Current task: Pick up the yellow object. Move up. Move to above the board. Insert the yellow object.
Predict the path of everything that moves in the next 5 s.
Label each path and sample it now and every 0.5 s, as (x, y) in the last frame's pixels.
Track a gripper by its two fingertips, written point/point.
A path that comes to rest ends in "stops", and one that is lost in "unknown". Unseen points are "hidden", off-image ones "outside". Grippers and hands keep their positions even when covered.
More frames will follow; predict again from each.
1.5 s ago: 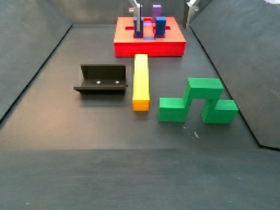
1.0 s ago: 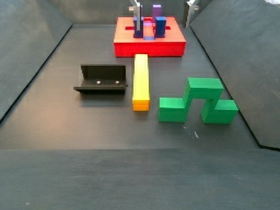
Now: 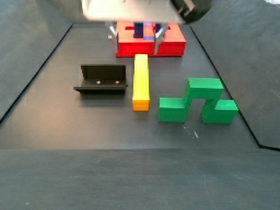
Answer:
yellow rectangular bar: (141, 82) (141, 82) (141, 82) (141, 82) (141, 82) (141, 82) (148, 83) (148, 82) (147, 82) (145, 80) (146, 60)
gripper: (117, 50)/(152, 52) (119, 67)/(150, 68) (127, 75)/(157, 76) (130, 80)/(160, 81) (131, 80)/(161, 82) (133, 81)/(162, 83) (138, 81)/(157, 83) (141, 81)/(154, 82) (139, 80)/(152, 81) (140, 81)/(153, 82) (139, 65)/(153, 66)

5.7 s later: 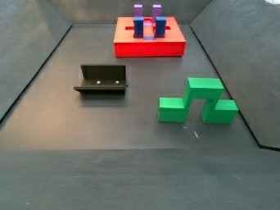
yellow rectangular bar: hidden hidden hidden hidden hidden hidden hidden (148, 7) (147, 11) (147, 17) (148, 23)
gripper: outside outside outside outside outside outside (140, 5)/(150, 4) (141, 7)/(152, 6) (142, 11)/(152, 11) (140, 20)/(150, 19) (142, 25)/(152, 24)

